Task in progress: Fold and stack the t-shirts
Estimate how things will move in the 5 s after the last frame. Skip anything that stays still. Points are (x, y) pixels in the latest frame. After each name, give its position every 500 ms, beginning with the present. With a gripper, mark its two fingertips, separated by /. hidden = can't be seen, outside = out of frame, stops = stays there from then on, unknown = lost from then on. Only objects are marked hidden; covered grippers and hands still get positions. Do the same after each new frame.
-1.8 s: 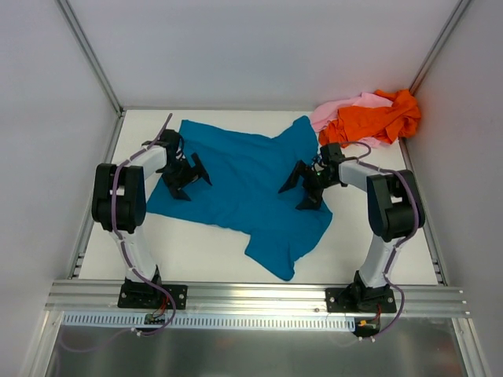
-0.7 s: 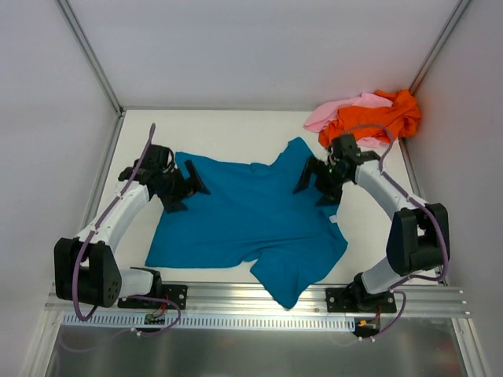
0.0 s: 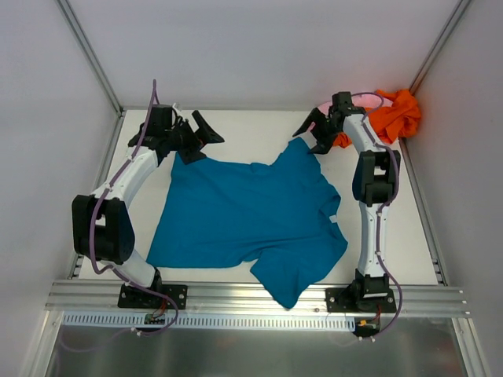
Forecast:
teal t-shirt: (255, 220) (255, 220) (255, 220) (255, 220) (255, 220) (260, 213) (263, 211) (263, 212) (263, 212) (260, 215) (259, 216)
robot's left gripper: (206, 155)/(223, 140) (211, 148)/(227, 134) (213, 143)/(228, 129) (213, 143)/(228, 129) (213, 146)/(228, 133) (209, 148)/(223, 135) (211, 149)/(224, 135) (213, 153)/(227, 139) (208, 154)/(224, 139) (197, 170)/(215, 155) (192, 175)/(211, 160)
robot's right gripper: (295, 136)/(309, 151) (307, 116)/(316, 133) (303, 127)/(309, 145) (303, 140)/(304, 142) (302, 143)/(302, 143) (324, 132)/(324, 132) (325, 127)/(336, 143) (324, 124)/(336, 143) (327, 113)/(338, 133) (326, 107)/(335, 128) (306, 110)/(315, 130)

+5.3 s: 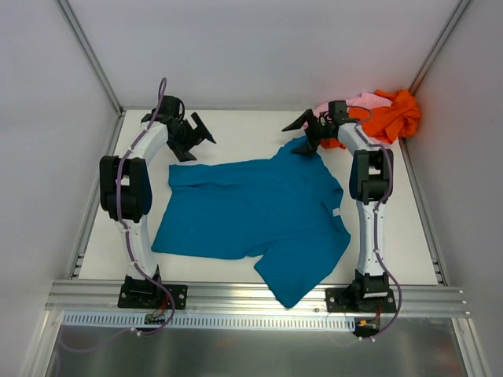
robot's right gripper: (284, 131)/(292, 151) (294, 143)/(304, 162) (301, 127)/(313, 146) (287, 128)/(297, 148) (287, 140)/(298, 158) (296, 138)/(308, 156) (298, 139)/(309, 157) (298, 140)/(310, 158) (300, 149)/(310, 163) (302, 153)/(309, 163) (302, 158)/(304, 160)

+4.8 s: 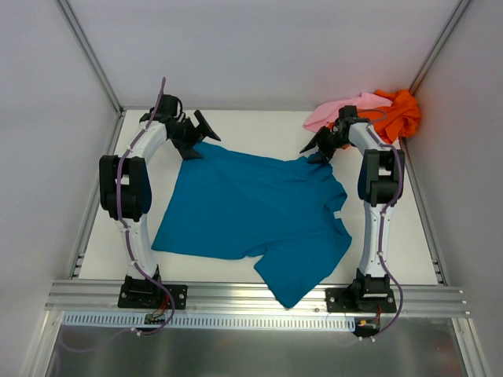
robot's right gripper: (301, 154)/(308, 163) (302, 158)/(302, 158) (298, 147)/(298, 147) (288, 116)/(294, 135) (298, 121)/(307, 139) (312, 112)/(322, 129) (311, 129)/(321, 146) (318, 127)/(328, 145) (317, 123)/(326, 141) (311, 119)/(319, 137) (296, 118)/(304, 136)

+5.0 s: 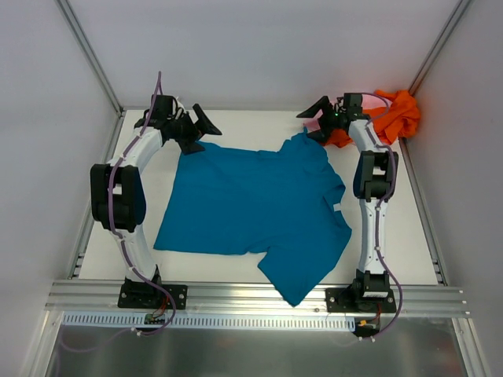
robot's left gripper: (205, 148)/(221, 133) (203, 147)/(219, 132) (203, 147)/(218, 132) (204, 147)/(219, 131) (206, 142)/(221, 128) (199, 134)/(213, 121) (199, 144)/(214, 131) (203, 151)/(218, 139) (204, 150)/(219, 138) (205, 154)/(219, 142) (206, 156)/(220, 144)
robot's right gripper: (298, 117)/(306, 135) (294, 123)/(303, 141) (313, 139)/(313, 140) (309, 124)/(319, 141) (308, 127)/(330, 136) (359, 122)/(386, 133) (316, 145)/(342, 146) (296, 139)/(319, 140) (291, 141)/(313, 143) (295, 136)/(316, 136) (306, 135)/(314, 136)

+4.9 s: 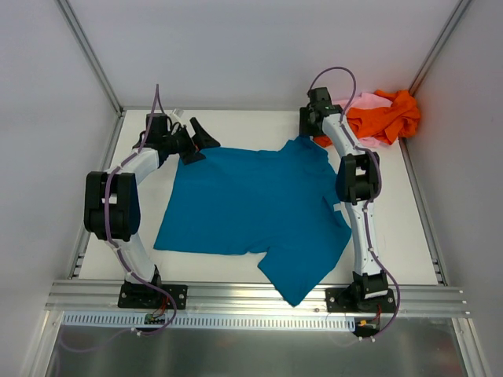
robot's left gripper: (206, 156)/(220, 144) (206, 157)/(220, 144) (206, 157)/(220, 144) (207, 156)/(220, 144) (207, 153)/(221, 140) (209, 153)/(223, 140) (210, 151)/(223, 139) (212, 151)/(225, 138) stops
robot's right gripper: (303, 136)/(314, 136) (313, 135)/(313, 135) (324, 135)/(324, 135) (320, 134)/(333, 135) (316, 134)/(328, 135) (311, 134)/(323, 135) (309, 134)/(321, 135) (308, 133)/(320, 135) (306, 130)/(318, 131) (307, 129)/(318, 131) (312, 128)/(324, 130)

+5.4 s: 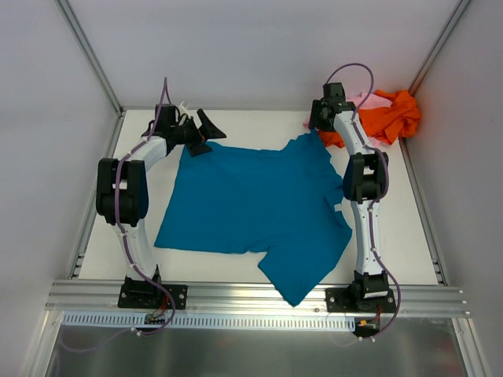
robot's left gripper: (213, 149)/(226, 136) (214, 150)/(227, 137) (214, 150)/(227, 137) (214, 149)/(228, 135) (214, 146)/(228, 133) (196, 139)/(213, 127) (176, 144)/(195, 134) (181, 144)/(199, 133) (200, 145)/(202, 143) (197, 146)/(197, 145) (192, 135)/(192, 135)
robot's right gripper: (311, 128)/(323, 130) (307, 129)/(319, 131) (307, 129)/(318, 131) (308, 132)/(319, 134) (315, 132)/(315, 132) (318, 132)/(318, 132) (320, 130)/(320, 130) (321, 130)/(321, 130) (321, 129)/(321, 129) (322, 129)/(322, 129) (326, 121)/(326, 121)

